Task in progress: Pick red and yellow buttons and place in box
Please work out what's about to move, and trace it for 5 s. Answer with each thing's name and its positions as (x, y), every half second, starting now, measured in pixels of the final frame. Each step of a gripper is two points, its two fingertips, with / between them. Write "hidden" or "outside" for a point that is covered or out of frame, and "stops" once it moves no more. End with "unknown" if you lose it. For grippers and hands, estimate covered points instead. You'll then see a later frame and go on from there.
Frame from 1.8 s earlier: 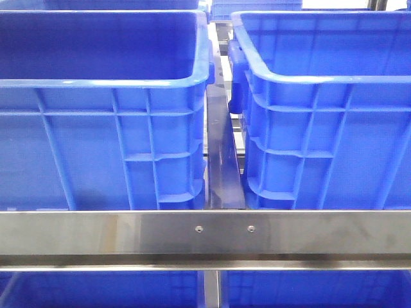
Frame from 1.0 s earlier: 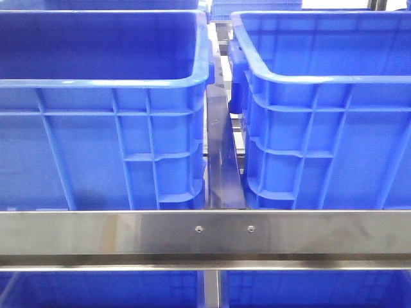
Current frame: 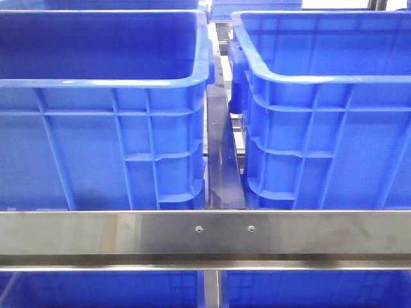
red push button: hidden hidden hidden hidden hidden (92, 90) (90, 36) hidden hidden hidden hidden
left gripper: outside outside (0, 24)/(28, 23) (33, 80)/(75, 77) (63, 111)/(94, 109) (75, 100)/(95, 98) outside outside outside outside outside

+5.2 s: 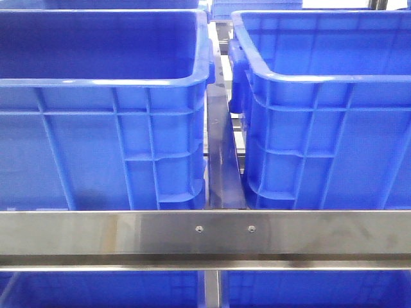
red push button: hidden hidden hidden hidden hidden hidden hidden hidden (377, 10) (354, 58) (337, 89)
right gripper: outside outside outside outside outside outside outside outside outside (345, 36)/(374, 37) (324, 69)/(353, 70)

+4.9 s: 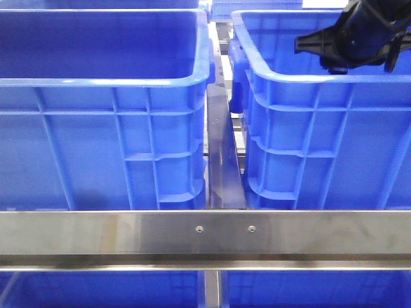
right gripper: (324, 67)/(353, 67) (324, 80)/(353, 80) (319, 80)/(361, 81) outside outside outside outside outside outside outside outside

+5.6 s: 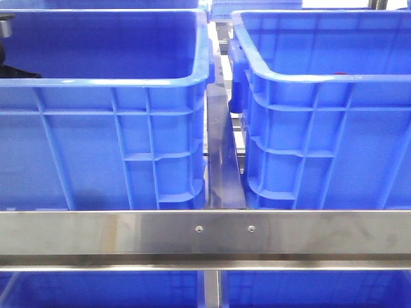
left gripper: (0, 114)/(19, 113) (0, 96)/(18, 95) outside outside outside outside outside outside outside outside outside

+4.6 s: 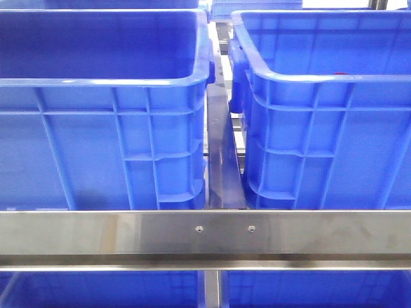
yellow push button: hidden hidden hidden hidden (363, 1) (403, 29) (405, 73) (396, 88) stops
right gripper: outside outside outside outside outside outside (395, 57)/(410, 58) (382, 70)/(410, 71) (374, 75)/(410, 77) outside outside

